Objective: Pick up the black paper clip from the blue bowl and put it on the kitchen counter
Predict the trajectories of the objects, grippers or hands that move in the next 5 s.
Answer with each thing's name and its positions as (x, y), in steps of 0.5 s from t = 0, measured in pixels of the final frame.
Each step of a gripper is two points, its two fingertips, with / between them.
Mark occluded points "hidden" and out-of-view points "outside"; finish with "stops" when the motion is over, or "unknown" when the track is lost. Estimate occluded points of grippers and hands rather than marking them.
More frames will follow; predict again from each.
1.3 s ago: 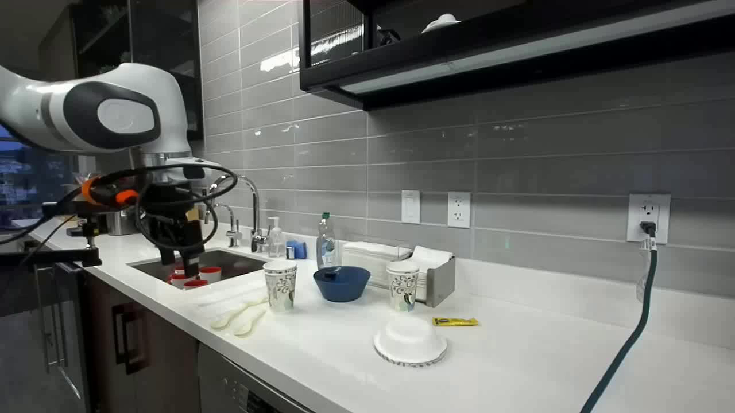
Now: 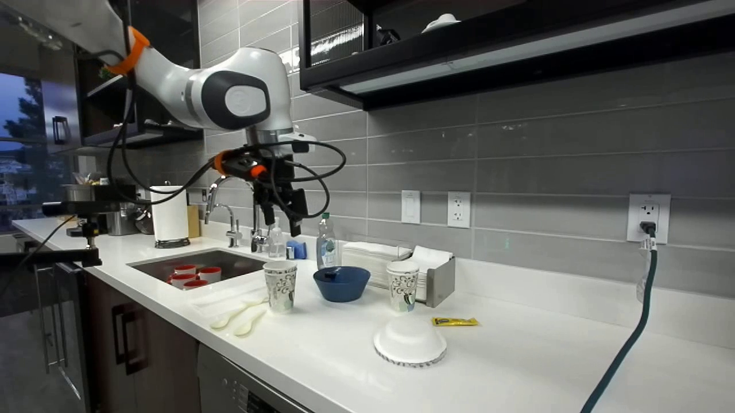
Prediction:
gripper: (296, 234)/(273, 224) (311, 233)/(292, 220) (344, 237)/(329, 224) (337, 265)/(320, 256) (347, 266)/(328, 260) (348, 267)/(328, 261) (346, 274)/(324, 269) (339, 271)/(317, 269) (342, 265)/(320, 263) (339, 267)/(317, 264) (345, 267)/(324, 264)

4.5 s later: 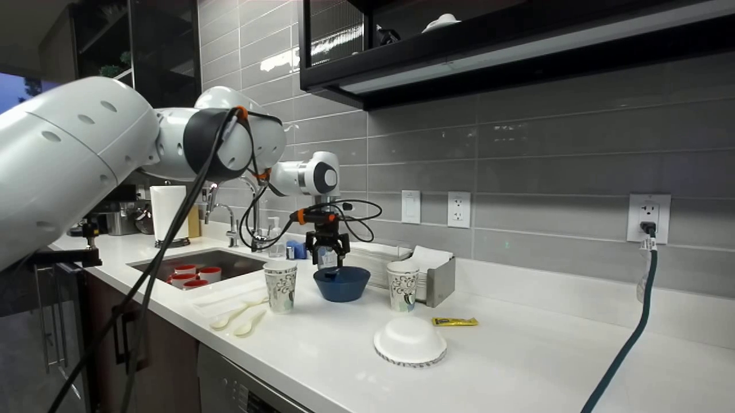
black binder clip: (330, 275) (330, 275) (330, 275) (330, 275) (330, 274) (330, 269) (342, 251) (354, 262) (351, 274) (349, 278) (356, 298)
gripper: (340, 267)/(317, 264) (345, 267)/(324, 264) (339, 273)/(321, 270) (337, 276)/(321, 274) (332, 277)/(323, 276) (331, 272)/(323, 271) (342, 253)/(335, 251) (353, 267)/(348, 263) (348, 279)/(346, 274) (348, 283)/(346, 279) (352, 298)/(350, 293)

